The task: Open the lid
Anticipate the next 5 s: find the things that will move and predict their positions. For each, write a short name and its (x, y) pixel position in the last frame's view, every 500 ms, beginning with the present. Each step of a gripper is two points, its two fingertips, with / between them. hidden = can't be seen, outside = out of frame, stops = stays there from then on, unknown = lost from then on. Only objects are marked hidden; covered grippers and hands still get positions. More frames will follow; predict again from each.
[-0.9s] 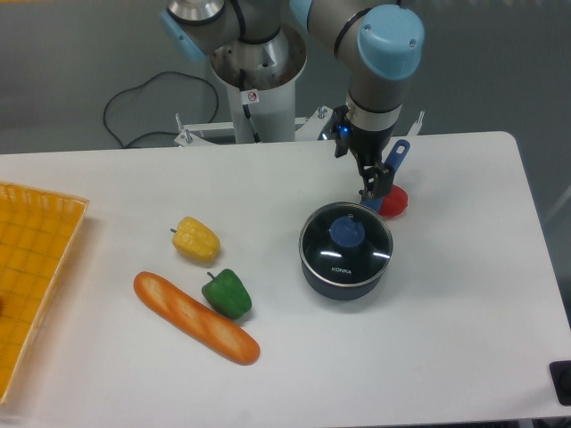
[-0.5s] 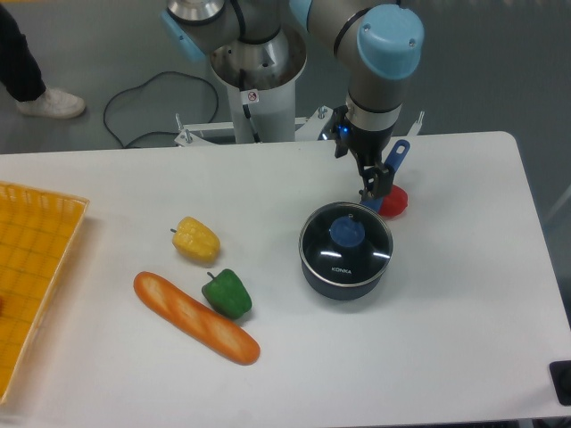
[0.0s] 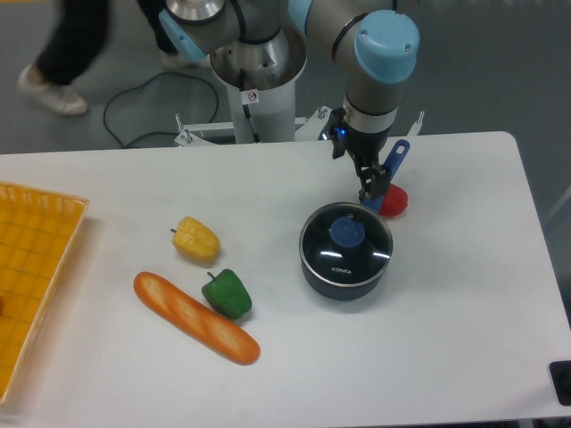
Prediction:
gripper: (362, 197)/(336, 159) (363, 197)/(332, 161) (375, 198)/(335, 169) (388, 215)/(342, 192) (392, 238)/(345, 217) (380, 246)/(335, 223) (373, 245)/(329, 223) (370, 244)/(327, 222) (367, 247)/(325, 226) (360, 245)/(331, 231) (362, 245)/(334, 231)

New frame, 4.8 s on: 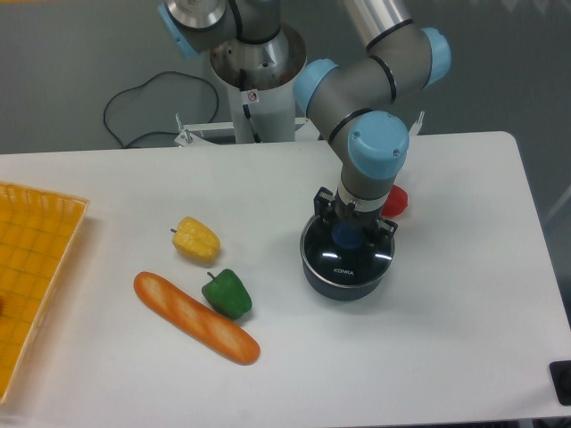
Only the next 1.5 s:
glass pot lid with blue knob: (348, 245) (355, 248) (361, 250) (368, 252)
gripper: (359, 245)/(332, 231) (368, 247)/(341, 233) (375, 253)/(349, 235) (379, 253)/(355, 233)

